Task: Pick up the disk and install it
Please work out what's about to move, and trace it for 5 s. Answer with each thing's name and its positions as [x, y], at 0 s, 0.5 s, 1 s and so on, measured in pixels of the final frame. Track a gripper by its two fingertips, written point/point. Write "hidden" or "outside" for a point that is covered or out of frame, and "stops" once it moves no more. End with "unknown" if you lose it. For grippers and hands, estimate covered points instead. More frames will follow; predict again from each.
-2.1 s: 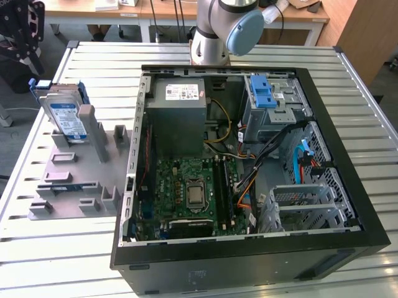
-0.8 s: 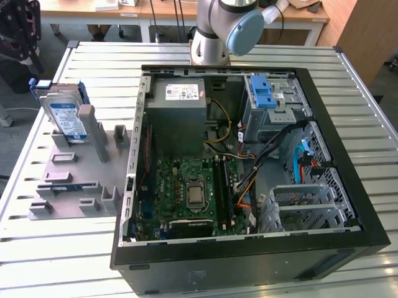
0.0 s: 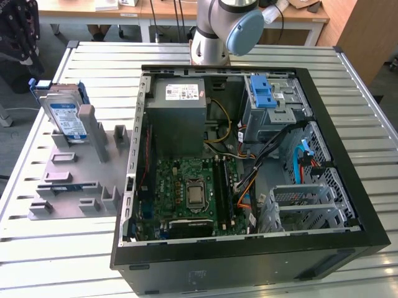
black robot gripper: [39, 74]/[42, 71] [36, 80]/[44, 68] [32, 85]/[46, 65] [33, 87]/[47, 65] [34, 89]/[48, 66] [34, 90]/[48, 67] [35, 90]/[49, 69] [36, 92]/[49, 70] [37, 93]/[50, 72] [39, 96]/[51, 74] [39, 97]/[51, 76]

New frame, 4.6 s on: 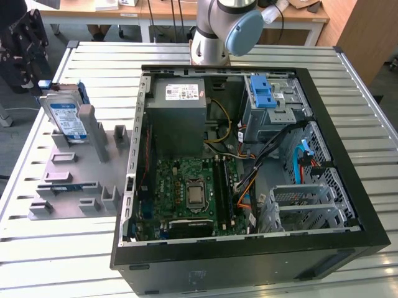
black robot gripper: [39, 96]/[51, 75] [39, 97]/[52, 76] [40, 98]/[52, 77] [41, 99]/[53, 79] [42, 101]/[53, 81] [43, 103]/[54, 83] [44, 105]/[55, 85] [45, 108]/[56, 87] [46, 109]/[57, 89] stops

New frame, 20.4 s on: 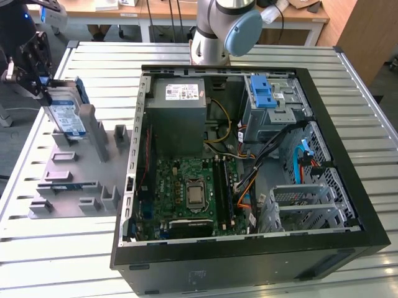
hard disk in blue caddy: [63, 108] [62, 107] [62, 105] [61, 104] [60, 102] [60, 101] [59, 99] [58, 97] [57, 95] [56, 92] [55, 90]
black robot gripper: [47, 105]/[53, 94] [46, 103]/[52, 92] [46, 102]/[51, 90] [45, 100]/[50, 89] [44, 99]/[50, 87] [43, 97]/[49, 86] [42, 95]/[48, 84] [41, 93]/[46, 82] [40, 90]/[45, 79] [38, 88]/[44, 77] [37, 86]/[43, 74]

